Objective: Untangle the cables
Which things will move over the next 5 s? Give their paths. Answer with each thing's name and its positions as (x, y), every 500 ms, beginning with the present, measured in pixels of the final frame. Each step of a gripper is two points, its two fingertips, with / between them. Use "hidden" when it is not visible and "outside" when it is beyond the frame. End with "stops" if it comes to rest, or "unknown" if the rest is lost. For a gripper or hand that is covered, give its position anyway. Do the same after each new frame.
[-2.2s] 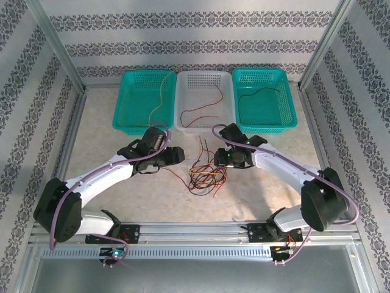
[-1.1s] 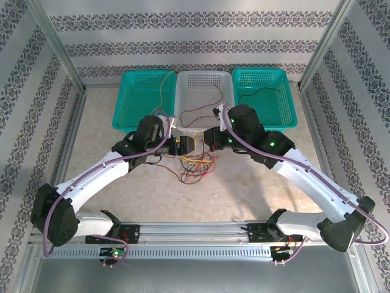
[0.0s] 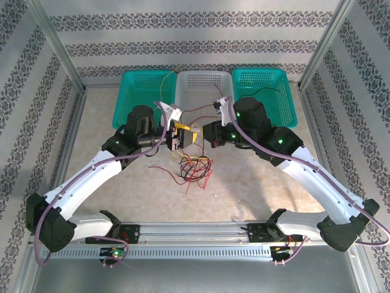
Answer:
yellow cable: (191, 147) (202, 148) (194, 126) (187, 117) (186, 110) (172, 101) (155, 86) (153, 99) (149, 114) stops
short black cable: (195, 169) (204, 172) stops
robot's left gripper: (189, 129)/(196, 134) (193, 127)/(193, 127) (177, 111)/(177, 111) (174, 102)/(174, 102) (171, 96)/(171, 96) (159, 85)/(159, 85) (137, 73)/(137, 73) (135, 81)/(147, 72) (141, 106)/(151, 100) (144, 140)/(152, 136) (160, 145)/(168, 142)
robot's right gripper: (202, 130)/(202, 129) (199, 130)/(207, 127) (208, 133)/(223, 133) (197, 135)/(209, 137) (200, 136)/(203, 136) (204, 138)/(209, 140) (208, 143)/(213, 145) (211, 147)/(217, 148) (196, 152)/(206, 153) (198, 156)/(208, 156) (219, 174)/(229, 174)

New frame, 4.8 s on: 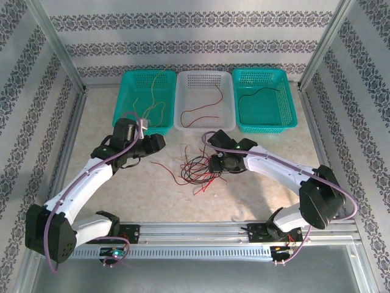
short red cable: (204, 162) (204, 162) (195, 152) (191, 127) (194, 120) (210, 119) (205, 116) (207, 102) (210, 87) (209, 92) (208, 102)
robot's left gripper: (156, 145)/(164, 142) (161, 140)/(169, 137) (170, 137)/(179, 135) (183, 133)/(195, 133) (192, 131)/(192, 131) (198, 131)/(199, 131) (184, 123)/(197, 124) (157, 131)/(178, 131) (158, 131)/(176, 131) (159, 135)/(176, 134) (160, 137)/(177, 137)
robot's right gripper: (214, 168)/(225, 167) (217, 176)/(222, 177) (209, 157)/(209, 157) (199, 131)/(199, 131) (206, 121)/(206, 121) (254, 108)/(255, 108) (242, 105)/(242, 105) (223, 70)/(223, 71) (226, 38)/(226, 38) (210, 67)/(215, 69) (208, 88)/(218, 89)

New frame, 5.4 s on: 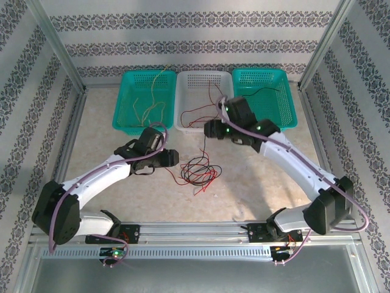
short black cable: (204, 172) (204, 172) (202, 172) (201, 175) (200, 179) (200, 178) (198, 175) (196, 173) (194, 156) (194, 136) (195, 116)
long red cable: (202, 173) (202, 173) (204, 176) (204, 181) (202, 186) (201, 185) (201, 185) (200, 184) (197, 178) (195, 169) (196, 165)
short red cable: (183, 175) (183, 175) (184, 175) (184, 178) (184, 181) (184, 182) (185, 184) (185, 185) (186, 191) (192, 190) (202, 185)
long black cable: (197, 168) (197, 168) (197, 170) (195, 173) (193, 178) stops
robot's left gripper: (167, 159)/(177, 158) (172, 164)/(181, 163) (173, 156)/(182, 155) (175, 158)/(184, 157) (175, 159)/(183, 158) (170, 159)/(178, 158) (164, 155)/(172, 153) (166, 152)/(175, 150) (179, 137)/(187, 137) (194, 137)/(198, 138) (196, 124)/(196, 124)
robot's right gripper: (207, 128)/(218, 128) (207, 162)/(217, 162) (208, 166)/(215, 167) (206, 176)/(207, 176) (205, 156)/(212, 157) (190, 165)/(197, 165) (187, 178)/(192, 178) (188, 171)/(188, 171) (189, 139)/(190, 139) (193, 108)/(194, 108) (196, 105)/(202, 108)

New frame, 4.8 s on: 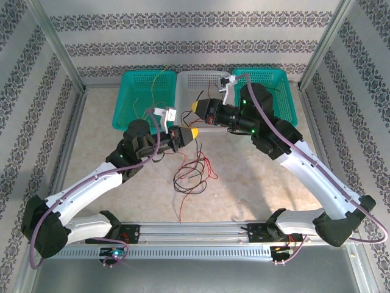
short black cable: (194, 125) (192, 104) (192, 99) (196, 104) (202, 111) (228, 106) (263, 92) (261, 102) (258, 112) stops
long red cable: (194, 165) (196, 162) (196, 162) (196, 162) (196, 162) (196, 162) (196, 162) (196, 162) (196, 162) (196, 159) (196, 153)
short red cable: (197, 186) (210, 185) (212, 186) (212, 186) (212, 186) (212, 186) (212, 186) (212, 186) (212, 186) (213, 183) (214, 178)
robot's left gripper: (197, 130)/(197, 130) (193, 109)/(193, 109) (186, 94)/(186, 94) (193, 101)/(193, 101) (193, 101)/(193, 101) (175, 106)/(183, 100) (164, 123)/(176, 116) (166, 132)/(177, 128) stops
robot's right gripper: (193, 106)/(193, 106) (197, 124)/(203, 127) (202, 118)/(212, 120) (191, 117)/(199, 116) (193, 121)/(194, 121) (225, 105)/(225, 105) (262, 82)/(262, 82) (257, 80)/(265, 84) (219, 136)/(231, 136) (211, 158)/(221, 156) (218, 153)/(218, 153)

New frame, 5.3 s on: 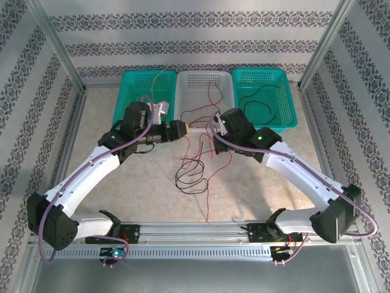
long red cable: (196, 150) (196, 141) (196, 142) (195, 140) (196, 113) (198, 103) (201, 103) (204, 98) (205, 98) (208, 93) (212, 83)
short red cable: (215, 175) (218, 169) (220, 166) (220, 157) (215, 130) (209, 127) (207, 131) (216, 122) (221, 118) (222, 130) (229, 133)
robot's left gripper: (178, 131)/(188, 129) (199, 137)/(208, 136) (209, 128)/(211, 128) (194, 117)/(194, 117) (190, 79)/(190, 79) (192, 72)/(192, 72) (195, 67)/(195, 67) (193, 63)/(193, 63) (194, 64)/(194, 64) (194, 59)/(194, 59) (188, 34)/(188, 34)
robot's right gripper: (217, 140)/(217, 140) (217, 132)/(218, 132) (214, 128)/(214, 128) (219, 132)/(220, 132) (213, 141)/(218, 142) (214, 134)/(225, 136) (211, 125)/(223, 126) (228, 122)/(240, 122) (221, 114)/(234, 113) (225, 111)/(225, 111) (227, 146)/(228, 146)

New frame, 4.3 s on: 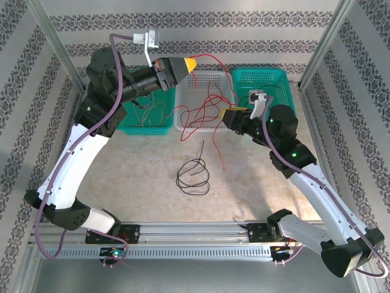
long red cable: (204, 100) (214, 82) (208, 84) (201, 86) (201, 98) (203, 111) stops
short red cable: (222, 127) (223, 135) (239, 129) (255, 123) (260, 121) (258, 117) (245, 104) (229, 107) (225, 107) (220, 116) (217, 116)
robot's left gripper: (194, 62)/(194, 62) (194, 47)/(194, 47) (181, 27)/(181, 27) (194, 46)/(194, 46) (199, 62)/(199, 62) (191, 84)/(200, 80) (191, 87)/(196, 89) (205, 77)/(211, 81) (210, 88)/(215, 85) (212, 89)/(216, 84) (215, 85)/(218, 81)
robot's right gripper: (222, 110)/(228, 110) (226, 132)/(226, 132) (235, 149)/(236, 149) (264, 119)/(264, 119) (265, 122)/(265, 122) (267, 117)/(267, 117) (251, 102)/(251, 102) (228, 93)/(228, 94) (226, 100)/(226, 101) (219, 104)/(219, 104) (214, 107)/(214, 107)

